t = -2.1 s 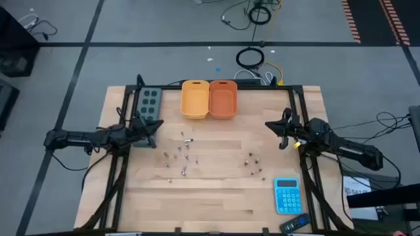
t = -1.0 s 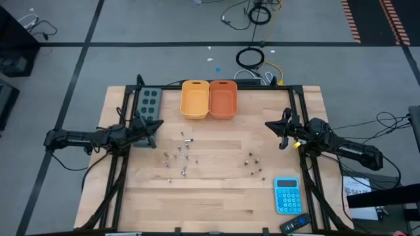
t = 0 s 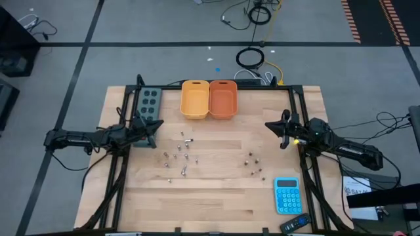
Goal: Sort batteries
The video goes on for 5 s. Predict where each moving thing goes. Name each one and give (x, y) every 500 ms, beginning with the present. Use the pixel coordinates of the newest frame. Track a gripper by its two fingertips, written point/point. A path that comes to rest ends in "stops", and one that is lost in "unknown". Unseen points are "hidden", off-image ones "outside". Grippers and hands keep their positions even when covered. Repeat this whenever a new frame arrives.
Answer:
robot's left gripper: (164, 122)/(164, 122) (164, 122)/(164, 122) (164, 121)/(164, 121) (163, 119)/(163, 119) (163, 118)/(163, 118) (167, 129)/(167, 130) (165, 122)/(165, 122) (171, 130)/(171, 133) (176, 137)/(177, 142) (179, 133)/(180, 138) (179, 133)/(180, 138)
robot's right gripper: (265, 125)/(265, 125) (261, 130)/(261, 130) (263, 122)/(263, 122) (264, 119)/(264, 119) (264, 117)/(264, 117) (270, 109)/(270, 109) (261, 116)/(261, 116) (237, 134)/(237, 131) (231, 151)/(234, 142) (248, 155)/(252, 147) (250, 158)/(253, 150)

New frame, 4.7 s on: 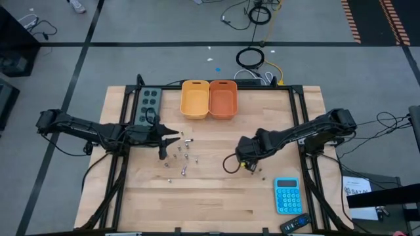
robot's left gripper: (179, 133)/(180, 138) (179, 133)/(180, 138) (179, 133)/(180, 138) (179, 132)/(180, 137) (183, 129)/(185, 134) (188, 114)/(189, 119) (189, 118)/(190, 123) (188, 140)/(186, 146) (191, 142)/(189, 148) stops
robot's right gripper: (250, 155)/(254, 147) (251, 158)/(255, 150) (249, 154)/(252, 149) (236, 146)/(236, 145) (219, 116)/(220, 114) (221, 98)/(223, 95) (220, 113)/(225, 105) (231, 158)/(234, 148) (242, 165)/(245, 153) (245, 169)/(247, 157) (245, 166)/(246, 161)

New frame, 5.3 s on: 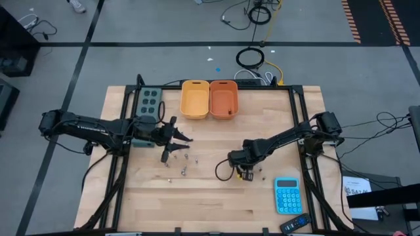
robot's left gripper: (191, 141)/(190, 147) (190, 141)/(189, 147) (190, 136)/(189, 142) (185, 137)/(185, 142) (181, 139)/(181, 144) (192, 136)/(192, 144) (189, 137)/(187, 145) (189, 142)/(187, 150) (189, 141)/(188, 148) (188, 143)/(187, 149) (188, 145)/(187, 147)
robot's right gripper: (242, 163)/(242, 161) (217, 125)/(217, 124) (219, 111)/(224, 104) (216, 131)/(219, 122) (216, 144)/(220, 135) (215, 144)/(219, 135) (221, 142)/(225, 134) stops

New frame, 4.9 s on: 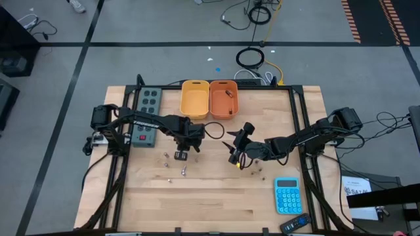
robot's left gripper: (188, 145)/(187, 147) (192, 134)/(192, 136) (187, 99)/(188, 103) (180, 128)/(178, 136) (185, 128)/(183, 136) (183, 130)/(182, 135) (181, 128)/(180, 134) (181, 131)/(181, 136) (184, 133)/(184, 134) (195, 114)/(195, 115) (188, 93)/(190, 100)

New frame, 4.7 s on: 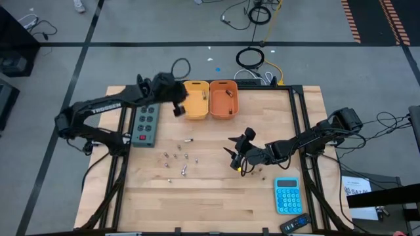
thin silver battery: hidden hidden hidden (191, 102) (192, 102) (193, 102) (194, 102) (194, 102) (195, 102) (198, 104) (199, 105)
silver battery: (179, 147) hidden hidden hidden hidden hidden hidden hidden (193, 95) (197, 97) (199, 98)
robot's left gripper: (187, 93)/(188, 95) (187, 100)/(189, 107) (187, 133)/(187, 140) (178, 141)/(177, 147) (179, 144)/(179, 151) (181, 147)/(181, 149) (189, 141)/(188, 143) (188, 95)/(190, 100) (191, 131)/(191, 139) (187, 151)/(186, 159) (186, 151)/(185, 158)

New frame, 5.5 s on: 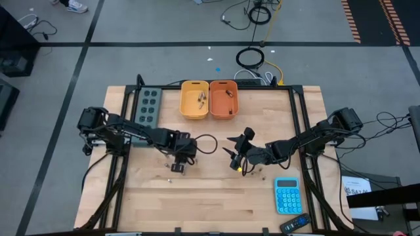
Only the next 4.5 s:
thin silver battery: (196, 161) (196, 161) (196, 161) (196, 161) hidden hidden hidden hidden hidden (194, 95)
robot's left gripper: (189, 154)/(188, 159) (194, 137)/(194, 139) (191, 93)/(192, 98) (191, 131)/(191, 139) (196, 155)/(194, 163) (199, 157)/(198, 164) (202, 146)/(202, 147) (196, 99)/(196, 101) (189, 112)/(190, 123) (168, 148)/(167, 158)

